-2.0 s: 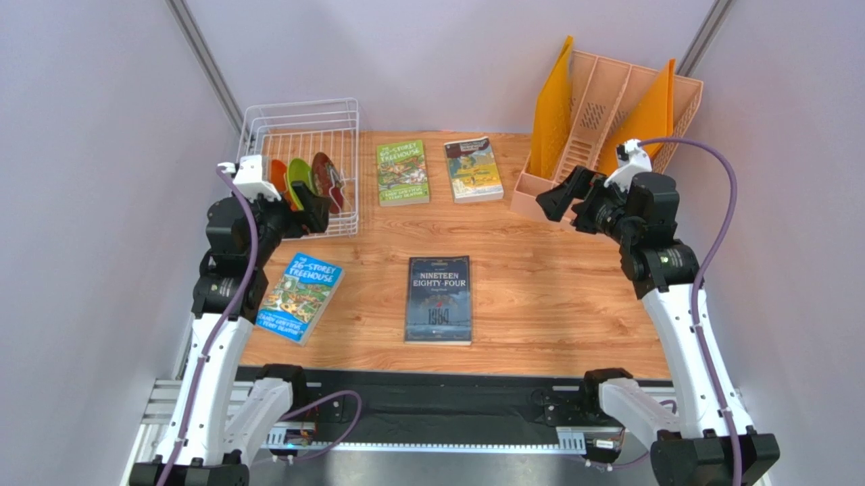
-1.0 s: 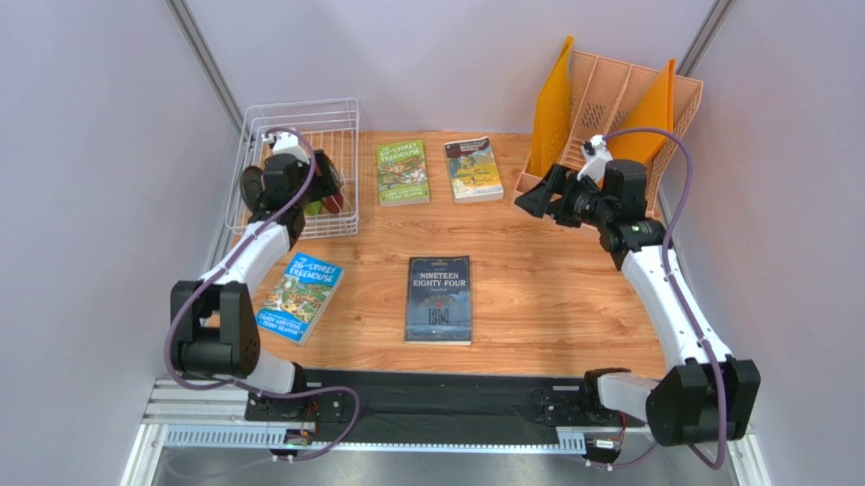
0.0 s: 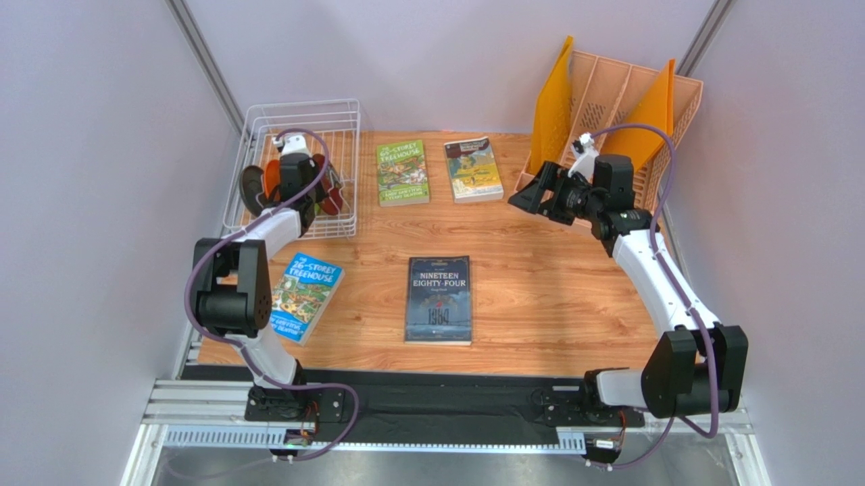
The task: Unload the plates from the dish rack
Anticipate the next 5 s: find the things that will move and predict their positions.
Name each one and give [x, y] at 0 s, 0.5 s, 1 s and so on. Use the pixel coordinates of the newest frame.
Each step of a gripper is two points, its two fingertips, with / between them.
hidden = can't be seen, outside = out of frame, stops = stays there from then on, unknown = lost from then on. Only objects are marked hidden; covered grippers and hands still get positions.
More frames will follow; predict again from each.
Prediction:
red floral plate: [327, 184] [325, 181] [322, 167] [359, 175] [400, 207] [408, 212] [412, 219] [442, 230] [522, 254] [524, 272] [524, 279]
robot's left gripper: [315, 185]/[315, 185] [315, 182]/[315, 182] [311, 167]/[311, 167] [333, 167]/[333, 167] [389, 217]/[389, 217] [392, 212]/[392, 212] [394, 216]/[394, 216] [374, 217]/[400, 214] [328, 213]/[363, 209] [310, 215]/[348, 210] [309, 215]/[347, 210]
robot's right gripper: [511, 200]/[535, 208] [512, 200]/[537, 208] [512, 202]/[537, 210] [505, 209]/[531, 214] [478, 231]/[500, 232] [436, 229]/[452, 229] [426, 217]/[426, 217] [461, 224]/[461, 224] [542, 264]/[543, 264] [545, 281]/[545, 281] [537, 287]/[544, 293]

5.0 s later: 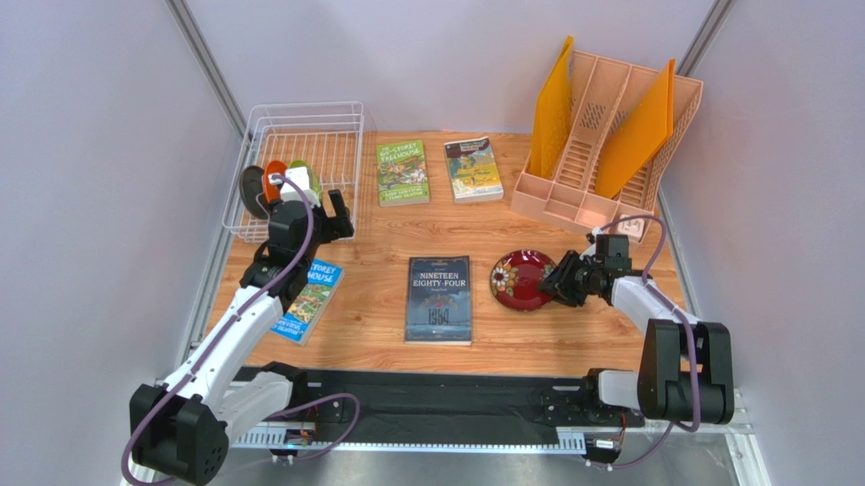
lime green plate: [304, 188] [304, 188] [304, 188] [306, 189] [307, 189] [305, 181] [286, 162] [361, 207] [397, 223] [417, 229] [466, 231]
robot's left gripper: [309, 215]/[347, 210] [306, 218]/[344, 211] [282, 197]/[319, 187] [280, 190]/[313, 181] [291, 187]/[304, 183] [296, 189]/[297, 188] [269, 165]/[271, 165] [339, 204]/[340, 204] [380, 227]/[381, 226] [390, 230]/[391, 230] [378, 233]/[403, 230]
robot's right gripper: [537, 288]/[545, 294] [537, 284]/[554, 298] [553, 276]/[574, 290] [554, 258]/[574, 271] [544, 260]/[563, 271] [539, 254]/[562, 263] [542, 250]/[569, 259] [498, 248]/[521, 255] [448, 242]/[466, 247] [426, 236]/[430, 237] [455, 242]/[455, 242]

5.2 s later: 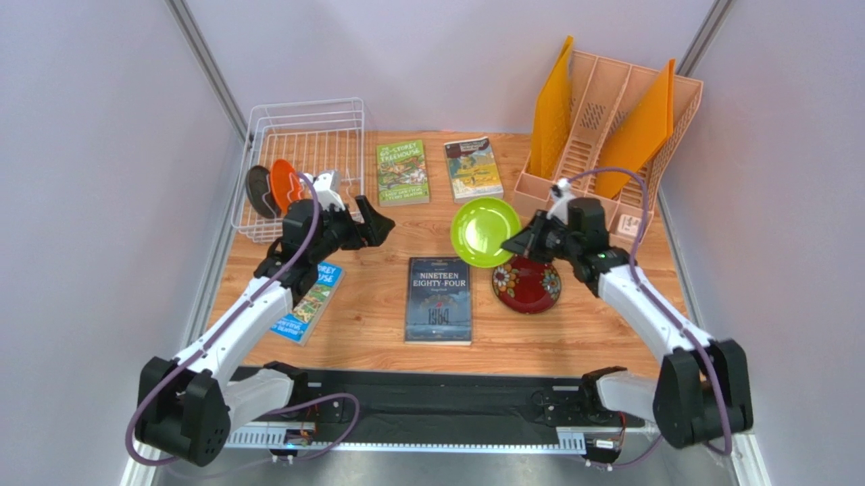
lime green plate: [487, 232] [527, 268] [527, 279] stops
orange plate: [286, 188] [286, 188] [286, 188] [286, 188] [288, 188] [289, 188] [289, 188] [291, 187] [288, 179] [286, 165] [329, 183]
robot's left gripper: [363, 225]/[393, 222] [307, 208]/[346, 203] [305, 205]/[342, 199] [312, 210]/[348, 204] [298, 211]/[334, 202] [265, 207]/[300, 192] [265, 204]/[296, 190] [275, 189]/[284, 185] [275, 189]/[275, 189] [261, 174]/[261, 174] [326, 194]/[326, 194]
robot's right gripper: [504, 246]/[505, 246] [548, 286]/[548, 287] [541, 292]/[543, 293] [532, 292]/[548, 300] [532, 292]/[553, 303] [538, 266]/[562, 277] [536, 252]/[557, 262] [531, 258]/[549, 267] [529, 257]/[547, 265] [522, 259]/[542, 267] [494, 248]/[515, 251]

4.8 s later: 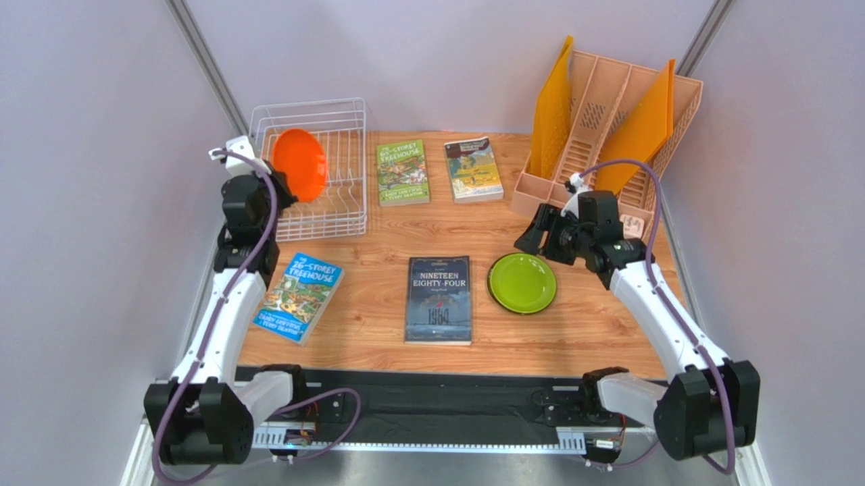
orange plate: [300, 165] [394, 222] [412, 237] [415, 242] [511, 243] [523, 271] [523, 281] stops
robot's left gripper: [284, 175]/[284, 175] [374, 227]/[374, 227] [392, 240]/[392, 240] [394, 245]/[402, 243] [343, 223]/[378, 221] [296, 218]/[337, 213] [296, 220]/[337, 215] [271, 218]/[310, 207] [239, 206]/[272, 191] [243, 199]/[266, 188] [249, 192]/[254, 189]
robot's right gripper: [515, 245]/[538, 251] [460, 253]/[480, 255] [440, 244]/[458, 245] [438, 240]/[438, 240] [533, 245]/[533, 245] [545, 283]/[546, 283] [533, 280]/[553, 292] [533, 279]/[558, 292] [534, 241]/[560, 255] [526, 244]/[548, 255] [525, 244]/[545, 256]

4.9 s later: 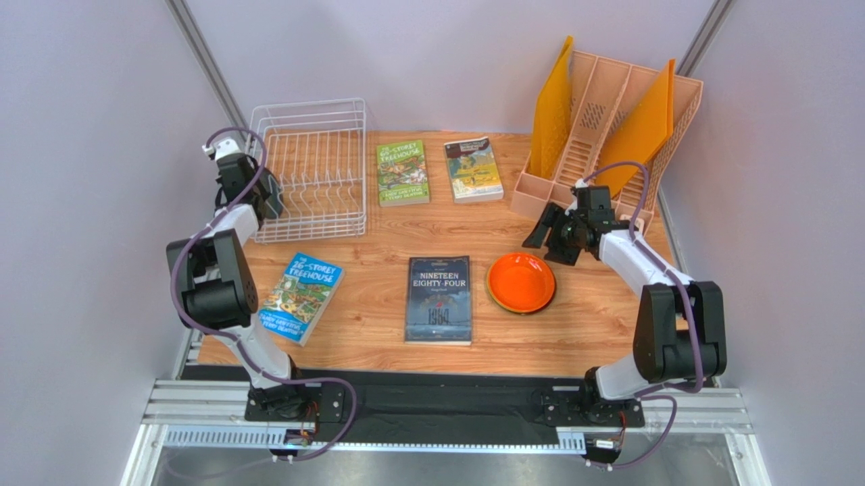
dark teal plate: [266, 192] [268, 192] [268, 192] [266, 191] [258, 177] [301, 186] [379, 223] [419, 242] [438, 250] [474, 249] [526, 267]
robot's left gripper: [249, 192]/[255, 189] [251, 192]/[256, 190] [255, 191]/[259, 190] [252, 190]/[257, 189] [239, 176]/[243, 175] [275, 174]/[279, 173] [363, 225]/[366, 224] [400, 241]/[403, 241] [410, 247]/[412, 247] [392, 245]/[412, 247] [335, 238]/[372, 240]
robot's right gripper: [525, 244]/[545, 256] [524, 245]/[545, 256] [524, 246]/[545, 257] [522, 248]/[543, 259] [521, 250]/[543, 260] [516, 237]/[541, 246] [472, 247]/[496, 250] [445, 249]/[466, 251] [445, 254]/[446, 254] [505, 247]/[507, 248] [540, 275]/[542, 276]

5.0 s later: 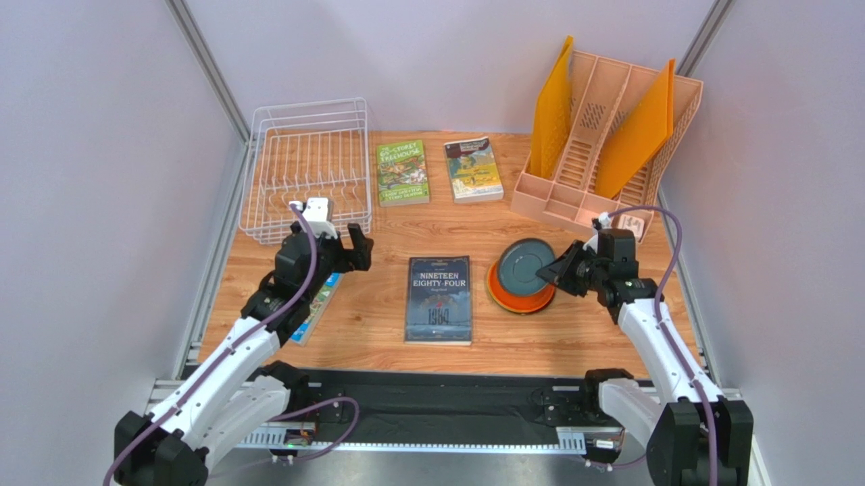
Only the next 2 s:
robot's right gripper: [540, 275]/[542, 276] [537, 285]/[539, 286] [527, 277]/[544, 289] [537, 271]/[562, 285] [568, 252]/[599, 268]

